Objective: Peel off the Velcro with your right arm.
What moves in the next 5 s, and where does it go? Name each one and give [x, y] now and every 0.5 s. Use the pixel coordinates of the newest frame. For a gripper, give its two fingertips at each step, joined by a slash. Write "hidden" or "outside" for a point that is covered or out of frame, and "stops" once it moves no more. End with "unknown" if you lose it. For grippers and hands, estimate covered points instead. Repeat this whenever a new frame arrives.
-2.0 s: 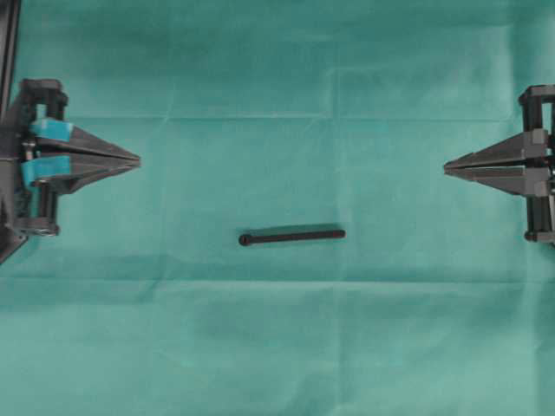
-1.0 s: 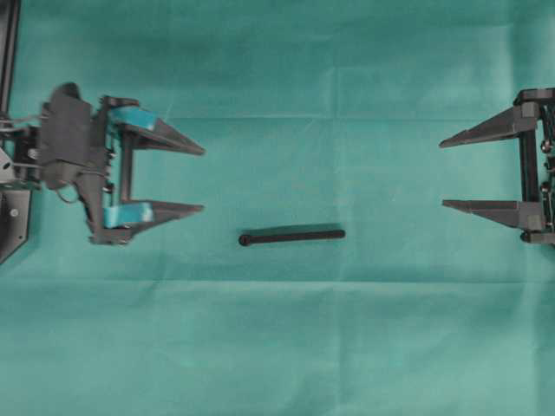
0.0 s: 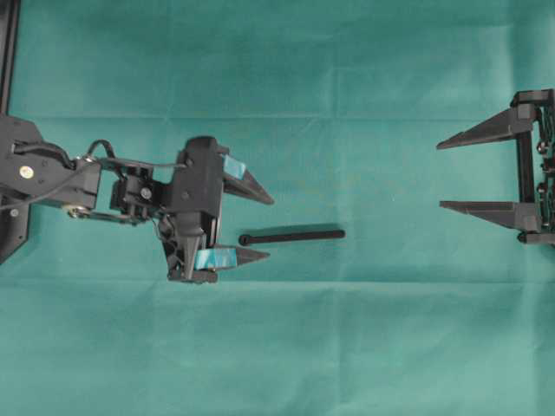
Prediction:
black Velcro strap bundle: [291, 237] [291, 237] [291, 237] [291, 237] [294, 234] [298, 228] [292, 214] [284, 177] [281, 155] [274, 146] [265, 139]
robot's left gripper: [262, 202]/[258, 263] [269, 218]/[266, 275] [270, 223]/[270, 275] [271, 218]/[272, 268] [268, 236]/[269, 246] [271, 235]/[271, 241] [260, 219]/[260, 226] [250, 184]/[250, 192] [252, 166]/[253, 173] [238, 153]/[239, 160] [235, 151]/[236, 158]
robot's right gripper: [425, 210]/[421, 145] [418, 213]/[414, 150] [417, 213]/[414, 150] [416, 213]/[412, 151] [415, 214]/[411, 151] [414, 212]/[411, 149] [416, 201]/[413, 129] [413, 188]/[414, 111] [384, 195]/[380, 133] [377, 184]/[375, 120] [344, 165]/[342, 97]

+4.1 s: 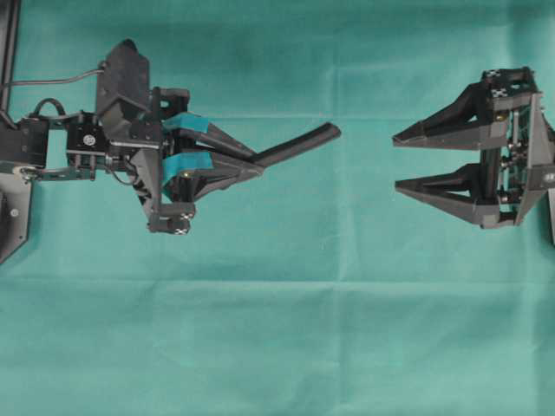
black Velcro strap bundle: [280, 152] [272, 145] [264, 138] stops
robot's left gripper: [252, 164]/[253, 171] [236, 151]/[236, 158] stops
robot's right gripper: [382, 195]/[377, 133] [375, 179]/[373, 114] [338, 164]/[335, 97] [323, 163]/[317, 97] [318, 159]/[312, 94] [312, 160]/[305, 96] [310, 158]/[303, 101] [309, 148]/[304, 108] [308, 143]/[305, 118] [304, 150]/[301, 126] [305, 148]/[302, 122]

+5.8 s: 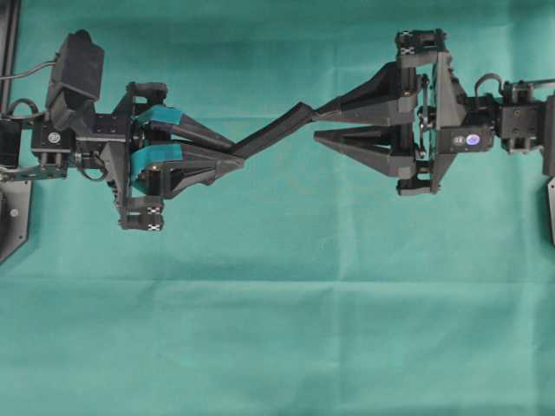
black Velcro strap bundle: [261, 139] [262, 140] [264, 143] [266, 145] [270, 147] [272, 147] [276, 147] [275, 148] [272, 149] [269, 148] [265, 145]
robot's right gripper: [302, 143]/[298, 109] [298, 132]/[296, 112] [302, 128]/[301, 121] [300, 131]/[299, 125] [294, 145]/[293, 139] [290, 161]/[288, 156] [283, 174]/[281, 168] [275, 178]/[273, 172] [259, 179]/[257, 174] [251, 179]/[249, 174] [257, 175]/[255, 170]

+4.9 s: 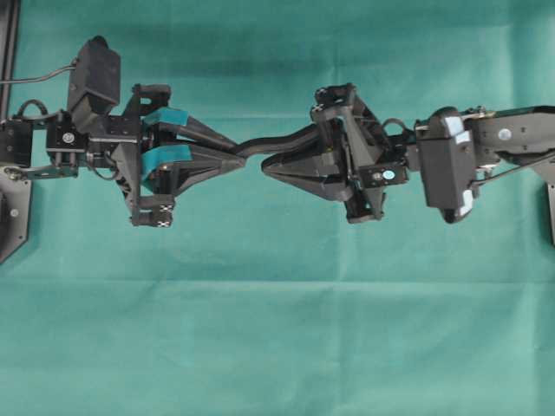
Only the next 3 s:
black Velcro strap bundle: [268, 146] [255, 141] [258, 142] [260, 143] [261, 145] [256, 142] [254, 141]
robot's left gripper: [235, 155]/[236, 161] [222, 152]/[222, 159] [222, 150]/[223, 157] [225, 148]/[225, 155] stops
robot's right gripper: [255, 174]/[253, 169] [268, 177]/[266, 171] [277, 170]/[276, 164] [268, 177]/[266, 171] [245, 174]/[244, 168] [224, 170]/[223, 165] [208, 172]/[206, 167]

